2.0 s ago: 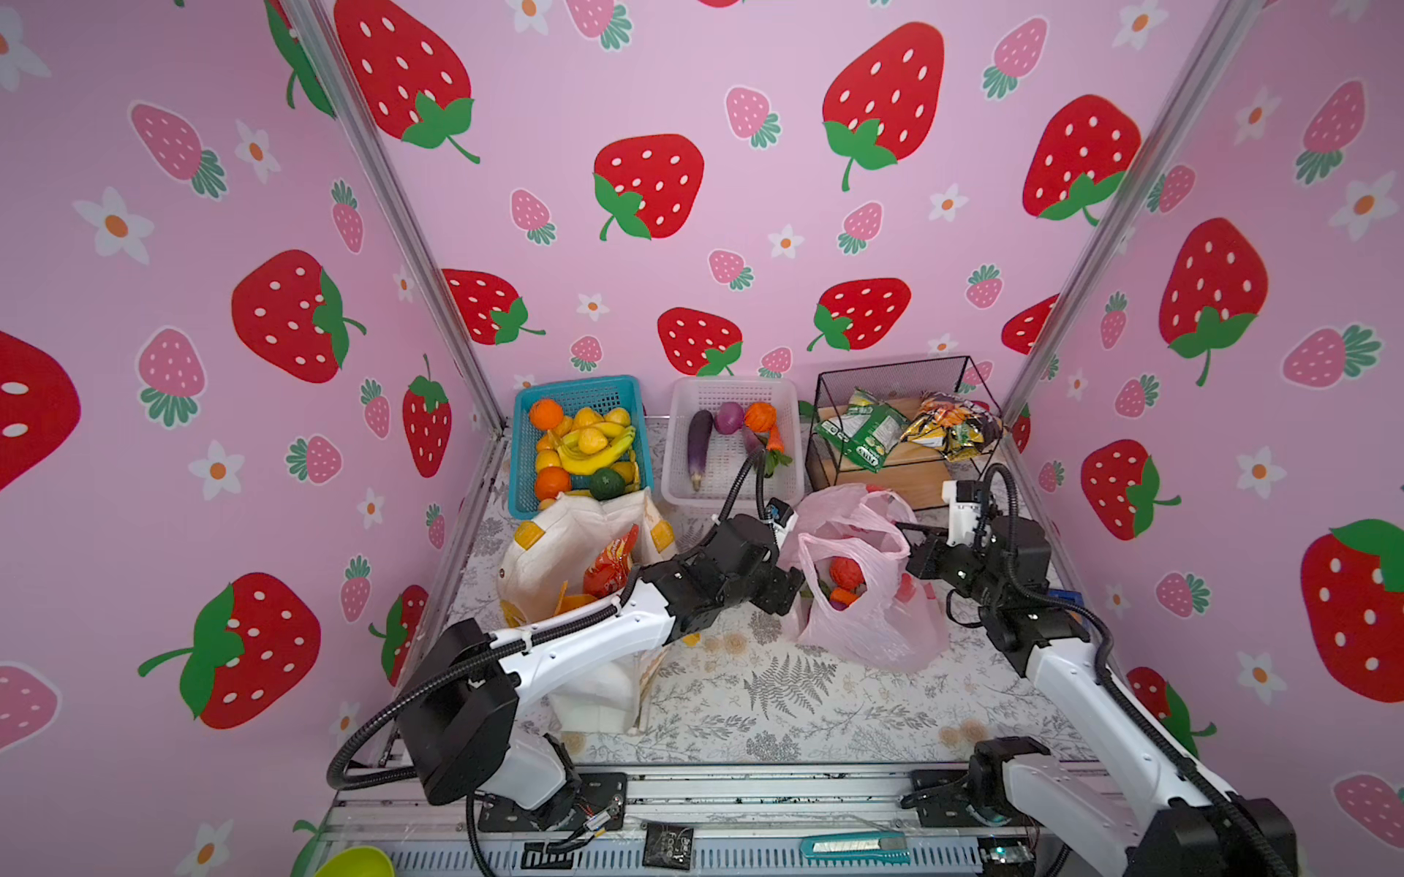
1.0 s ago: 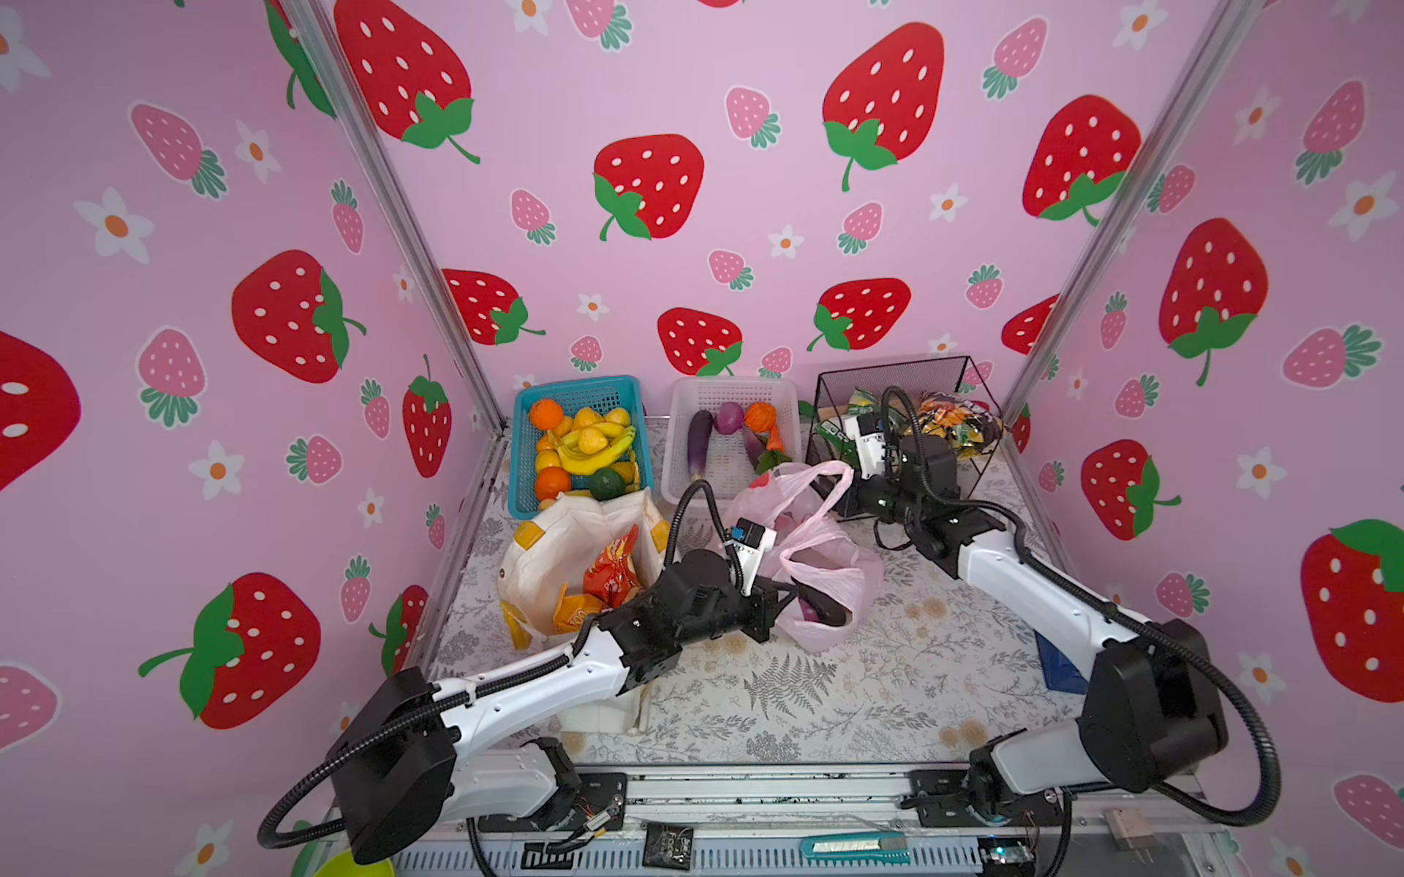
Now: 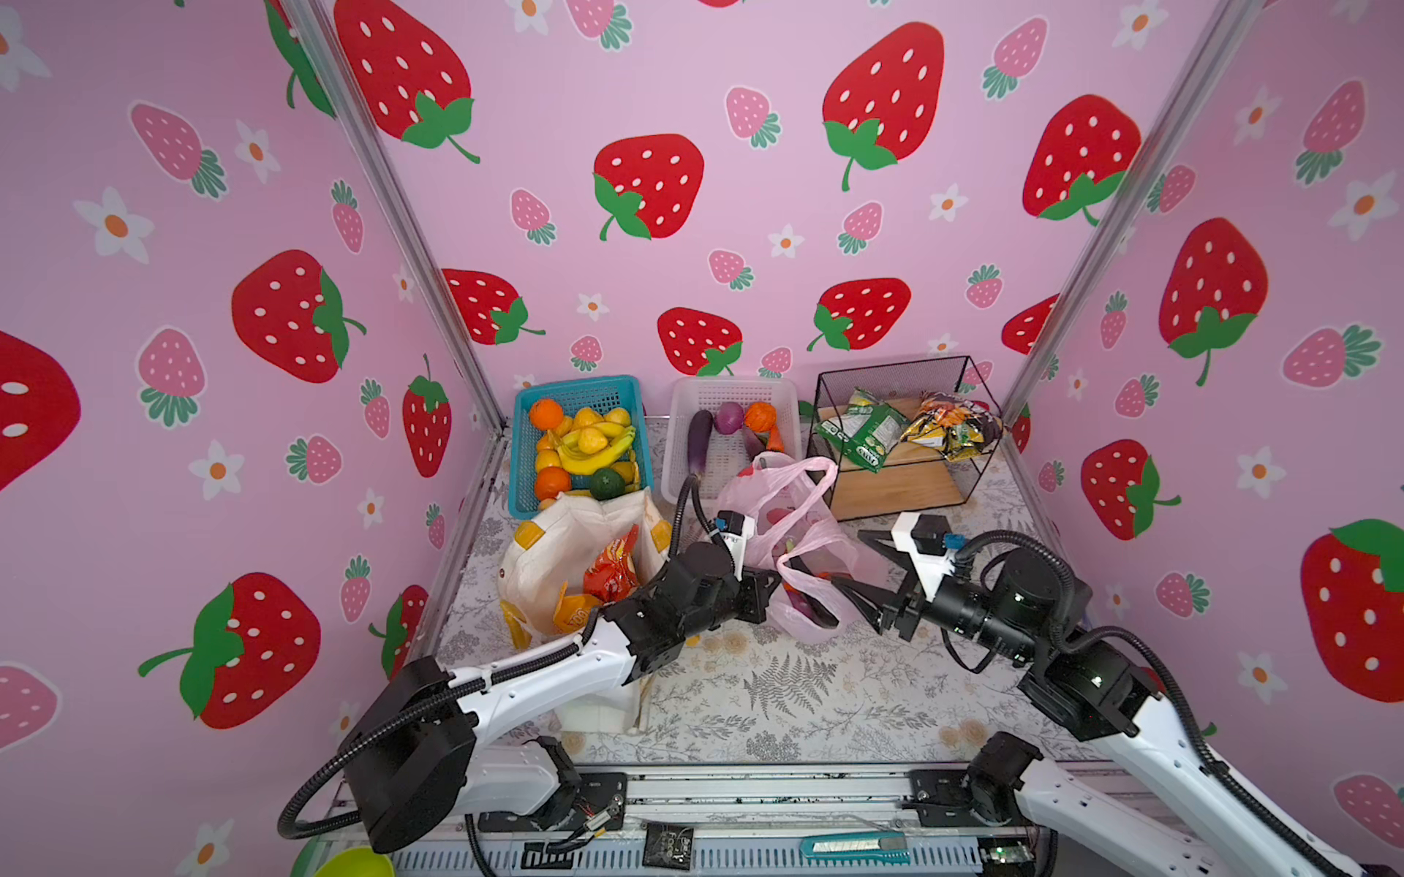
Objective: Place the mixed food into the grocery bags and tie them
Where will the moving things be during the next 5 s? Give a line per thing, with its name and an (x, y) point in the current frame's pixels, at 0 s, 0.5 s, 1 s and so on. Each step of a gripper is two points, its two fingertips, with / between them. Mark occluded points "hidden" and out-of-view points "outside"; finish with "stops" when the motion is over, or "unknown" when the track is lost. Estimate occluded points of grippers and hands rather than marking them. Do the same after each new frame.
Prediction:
pink plastic grocery bag: (792, 550) (788, 550) (790, 546) (798, 542) (800, 543) (801, 544) (813, 549) (837, 558) (849, 563) stops
robot's left gripper: (779, 576)/(779, 576) (776, 578)/(777, 578) (762, 567)/(776, 570) (712, 529)/(756, 553) (724, 433)/(771, 472) (763, 420)/(793, 453) (800, 442)/(800, 443) (795, 438)/(795, 438) (775, 462)/(775, 463) stops
robot's right gripper: (834, 579)/(856, 539) (804, 604)/(826, 566) (817, 565)/(818, 564) (864, 512)/(864, 512) (868, 511)/(868, 511) (868, 512)/(868, 512) (885, 501)/(885, 501) (950, 484)/(950, 484) (957, 481)/(957, 481) (954, 479)/(962, 480) (958, 466)/(1003, 469)

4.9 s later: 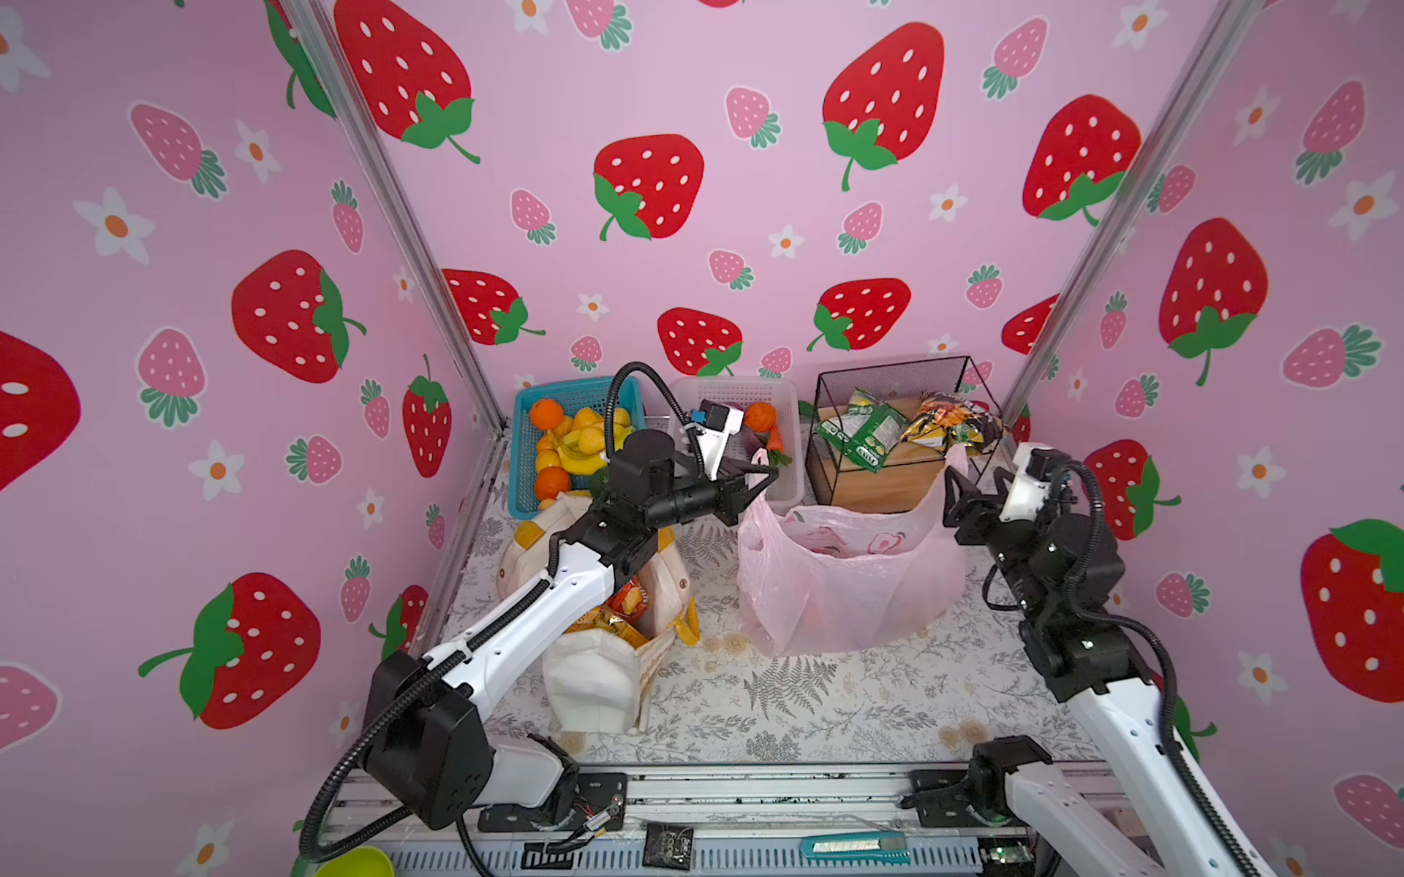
robot's left gripper: (776, 472)/(776, 472) (776, 471)/(776, 471) (781, 474)/(781, 475) (780, 474)/(781, 474) (781, 476)/(782, 476) (783, 462)/(797, 472) (803, 470)/(804, 471) (807, 481)/(807, 481) (801, 478)/(801, 479) stops
robot's right gripper: (951, 469)/(994, 472) (910, 458)/(959, 442) (777, 537)/(805, 491) (759, 550)/(772, 510) (783, 530)/(783, 530) (784, 535)/(784, 535) (775, 549)/(798, 513) (748, 525)/(789, 498) (761, 525)/(792, 515) (763, 531)/(784, 505) (758, 549)/(775, 521)

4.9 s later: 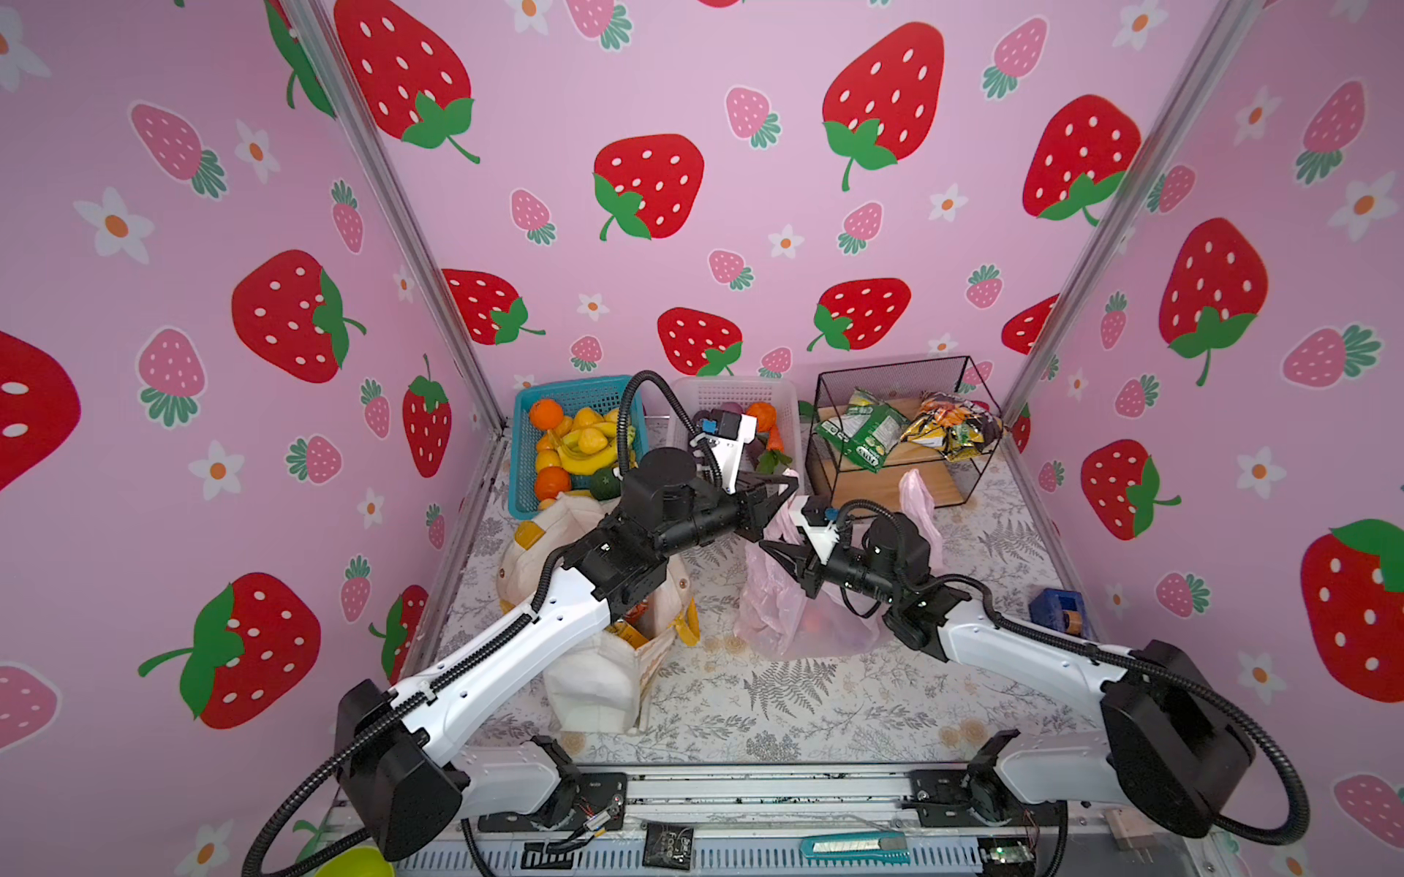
robot's left gripper: (796, 482)/(796, 482) (795, 481)/(796, 481) (797, 481)/(797, 482) (795, 477)/(795, 477) (799, 471)/(799, 471) (795, 476)/(795, 476) (793, 478)/(794, 478) (794, 476)/(794, 476) (792, 478)/(793, 478) (778, 462)/(779, 462) (754, 438)/(754, 438)
robot's right gripper: (761, 539)/(767, 528) (772, 554)/(794, 504) (763, 536)/(769, 517) (771, 546)/(785, 516) (745, 531)/(770, 493) (771, 509)/(793, 505) (762, 533)/(798, 508) (773, 535)/(793, 494) (772, 534)/(773, 530) (788, 514)/(817, 482) (848, 507)/(886, 473)

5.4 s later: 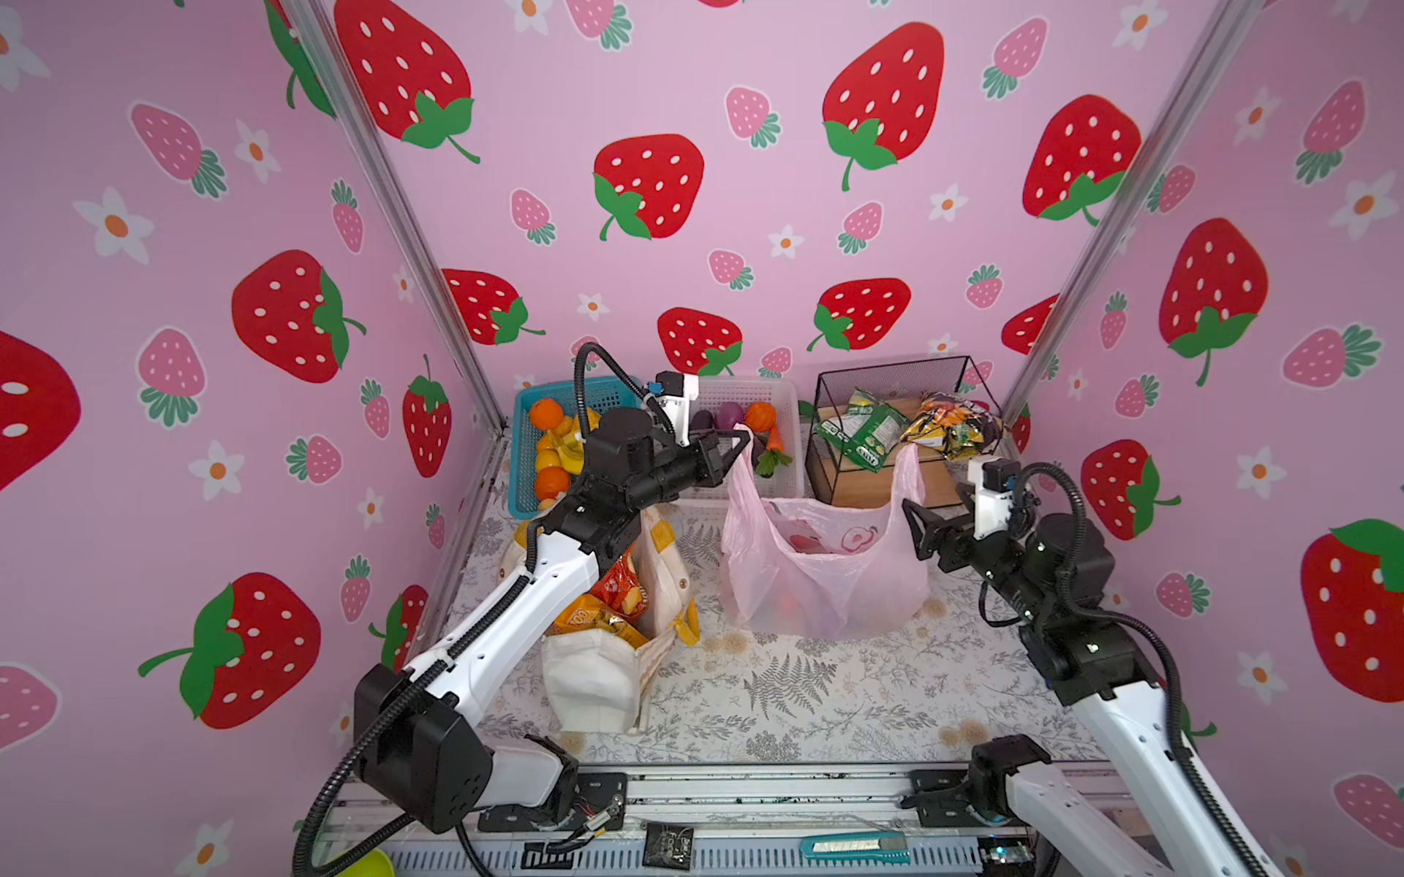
robot's left gripper: (747, 436)/(747, 436) (733, 437)/(741, 437) (753, 448)/(777, 476) (841, 460)/(859, 509) (873, 463)/(879, 481) (875, 478)/(876, 479) (875, 484)/(876, 485) (876, 467)/(877, 468) (876, 471)/(876, 472) (861, 466)/(861, 466) (853, 459)/(853, 459)
robot's right gripper: (903, 503)/(951, 489) (885, 522)/(887, 520) (873, 531)/(873, 531) (870, 539)/(870, 539) (870, 538)/(870, 538) (860, 523)/(895, 492) (849, 510)/(855, 506) (833, 507)/(879, 485) (847, 470)/(889, 473) (833, 496)/(880, 488) (846, 504)/(885, 473)

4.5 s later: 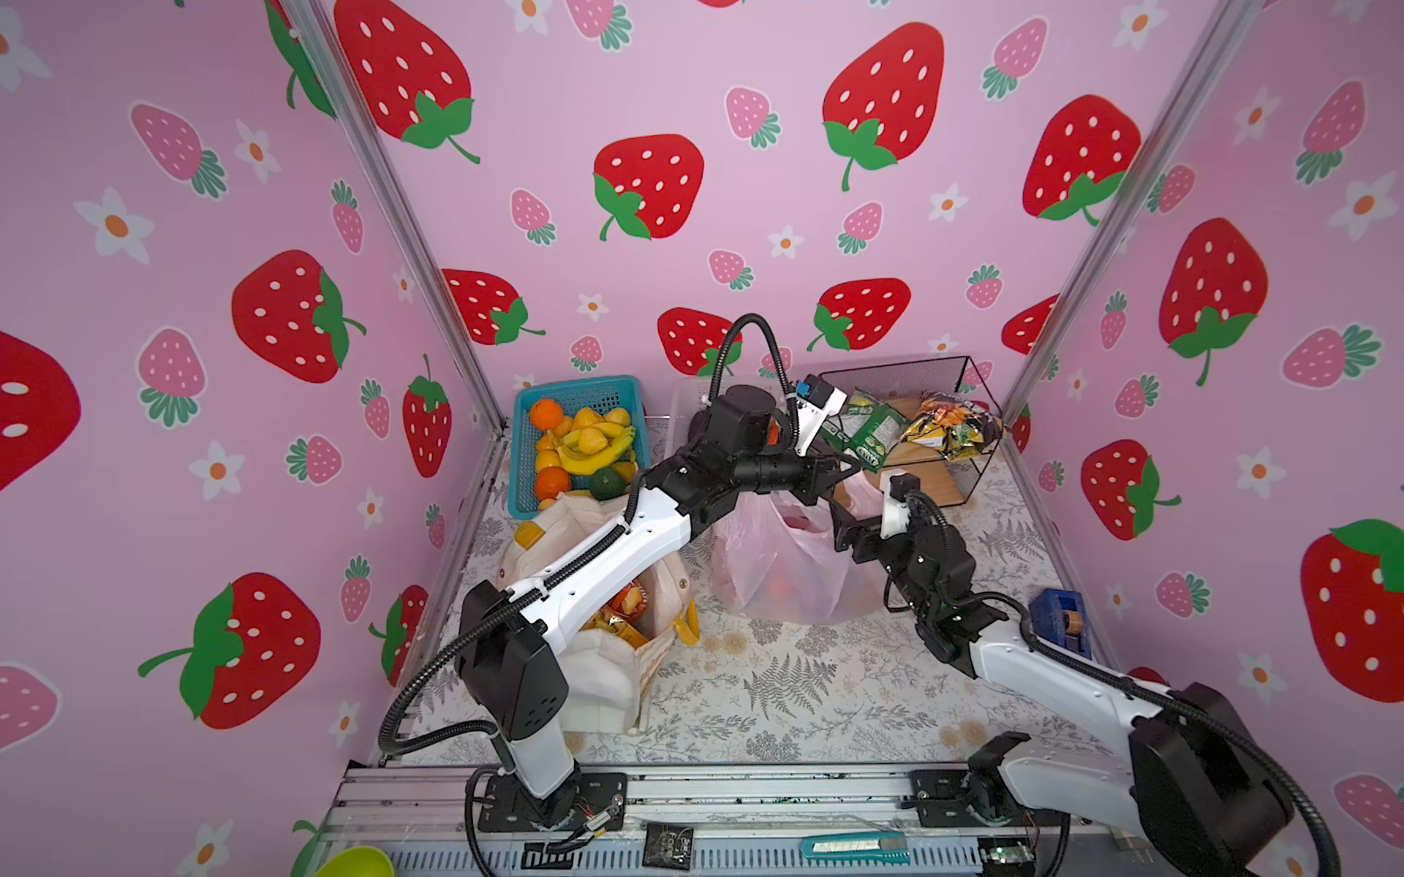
robot's left gripper: (861, 466)/(861, 466) (853, 459)/(853, 459) (855, 456)/(855, 456) (807, 466)/(832, 495) (701, 462)/(739, 493) (725, 463)/(747, 484) (752, 480)/(752, 481) (798, 516)/(798, 517) (805, 509)/(805, 509) stops
robot's right gripper: (833, 496)/(880, 488) (846, 504)/(885, 473) (843, 486)/(844, 485) (853, 485)/(853, 485) (857, 483)/(857, 483) (857, 483)/(857, 483) (855, 486)/(855, 486) (844, 491)/(844, 491) stops

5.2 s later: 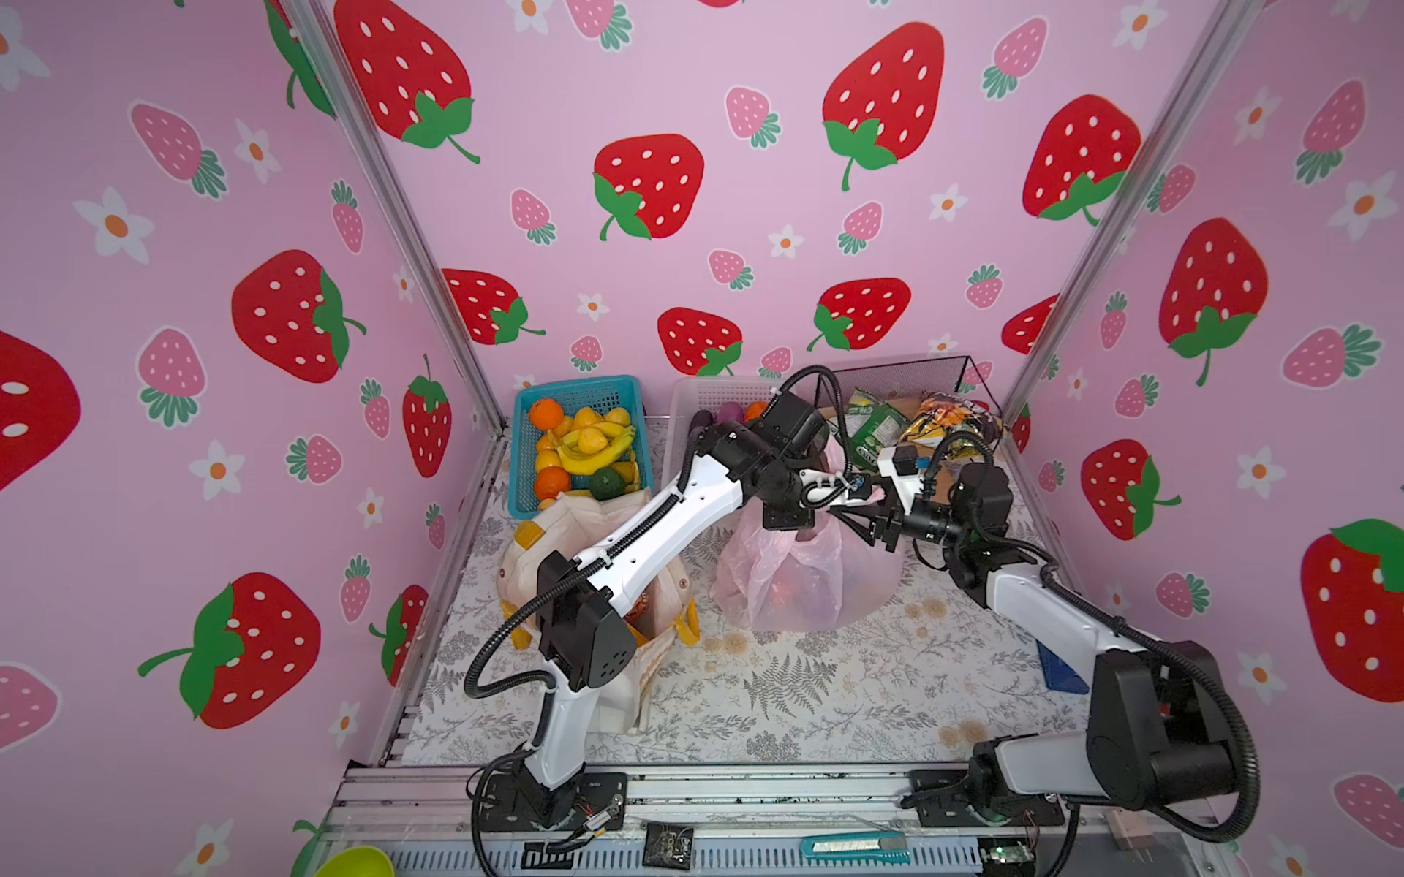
robot's left gripper: (811, 512)/(811, 513) (814, 511)/(814, 512) (818, 508)/(818, 519) (818, 513)/(818, 518) (817, 516)/(817, 516) (819, 514)/(819, 518) (821, 456)/(830, 492) (846, 467)/(847, 470) (826, 508)/(826, 509) stops

